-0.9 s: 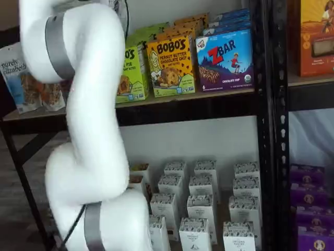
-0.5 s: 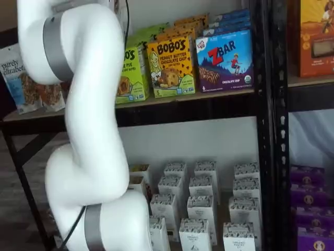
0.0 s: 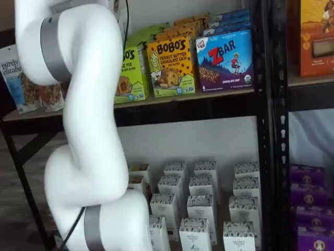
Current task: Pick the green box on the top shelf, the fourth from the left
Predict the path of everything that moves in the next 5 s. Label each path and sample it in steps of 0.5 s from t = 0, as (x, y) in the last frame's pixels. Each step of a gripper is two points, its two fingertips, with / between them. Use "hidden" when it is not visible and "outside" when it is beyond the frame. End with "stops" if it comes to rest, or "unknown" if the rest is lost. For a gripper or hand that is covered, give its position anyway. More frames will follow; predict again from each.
robot gripper: (102, 35)/(116, 35) (103, 36)/(118, 36) (104, 37)/(119, 36) (106, 40)/(121, 39) (108, 43)/(123, 41) (110, 46)/(126, 45) (112, 50)/(128, 48) (114, 56)/(129, 53) (114, 60)/(129, 56) (113, 61)/(128, 58) (114, 61)/(126, 58)

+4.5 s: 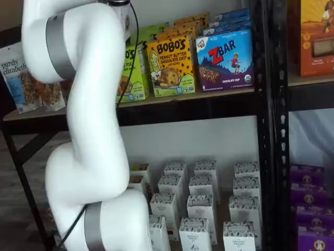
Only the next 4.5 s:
green Bobo's box: (126, 74) (126, 74) (126, 74) (125, 73) (125, 74) (123, 73) (121, 72) (118, 71) (116, 76) (115, 81)
robot gripper: (113, 61)/(128, 58) (114, 61)/(126, 58) (115, 61)/(125, 59) (114, 61)/(123, 59) (114, 61)/(123, 59) (112, 59)/(121, 56) (109, 57)/(118, 55) (105, 55)/(115, 53) (103, 59)/(113, 57) (102, 63)/(112, 60)

